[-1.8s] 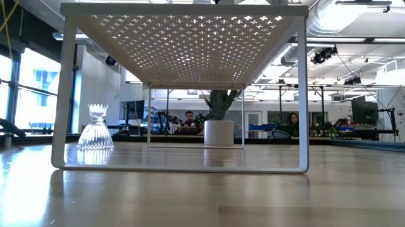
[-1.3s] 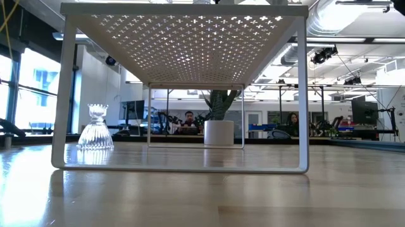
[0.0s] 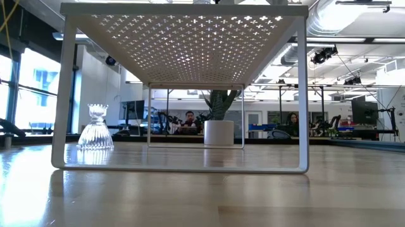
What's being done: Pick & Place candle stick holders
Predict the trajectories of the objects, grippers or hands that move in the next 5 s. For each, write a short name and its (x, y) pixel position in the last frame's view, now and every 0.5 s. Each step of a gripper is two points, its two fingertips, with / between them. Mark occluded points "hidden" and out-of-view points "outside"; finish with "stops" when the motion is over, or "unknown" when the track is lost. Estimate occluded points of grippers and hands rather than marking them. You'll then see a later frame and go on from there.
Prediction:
black candlestick holder: hidden (383, 19) (276, 19) hidden hidden hidden hidden hidden hidden hidden hidden

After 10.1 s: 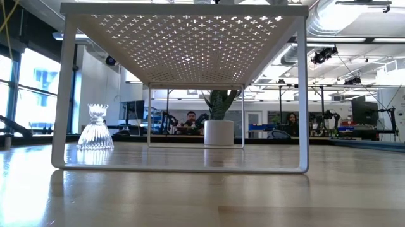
robot's left gripper: outside outside outside outside outside outside outside outside outside outside (177, 18)/(177, 17)

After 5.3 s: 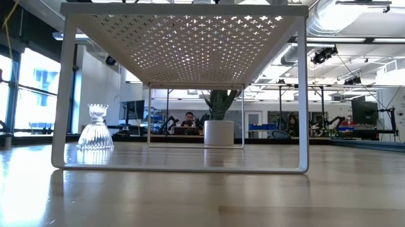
robot's left gripper: (184, 24)/(184, 24) (197, 25)/(197, 25) (202, 15)/(202, 15) (207, 19)/(207, 18) (205, 26)/(205, 25) (210, 28)/(210, 28) (210, 30)/(209, 30) (206, 35)/(206, 35) (208, 38)/(208, 37) stops

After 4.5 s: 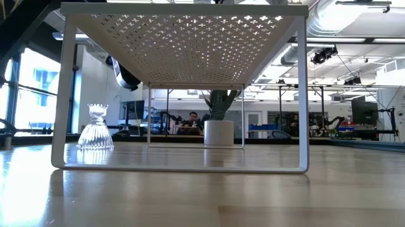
robot's left gripper: (211, 38)/(210, 38) (210, 38)/(210, 38) (211, 40)/(210, 40) (213, 39)/(213, 39) (214, 41)/(214, 40) (213, 41)/(213, 41) (217, 47)/(214, 44) (218, 49)/(213, 43) (217, 44)/(212, 38) stops

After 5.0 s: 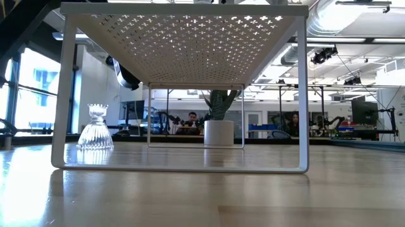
robot's left gripper: (217, 44)/(211, 37) (211, 47)/(206, 41) (209, 42)/(203, 36) (207, 38)/(201, 32) (205, 36)/(198, 31) (201, 41)/(195, 35) (195, 49)/(189, 43) (189, 52)/(188, 51) (184, 43)/(184, 43) (181, 48)/(181, 48) (187, 48)/(187, 48)

